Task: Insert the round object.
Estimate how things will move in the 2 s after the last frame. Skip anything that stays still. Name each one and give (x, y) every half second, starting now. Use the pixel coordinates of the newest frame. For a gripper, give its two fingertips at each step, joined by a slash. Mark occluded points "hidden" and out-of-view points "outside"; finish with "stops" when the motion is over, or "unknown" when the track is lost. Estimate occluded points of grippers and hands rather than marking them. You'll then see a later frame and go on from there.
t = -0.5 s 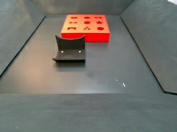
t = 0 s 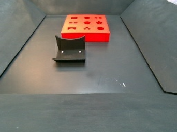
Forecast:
green cylinder peg: hidden (89, 2) (85, 5) (87, 10) (87, 13)
robot gripper: outside outside (81, 0)/(89, 0) (83, 7)/(91, 7) (83, 11)/(91, 11)

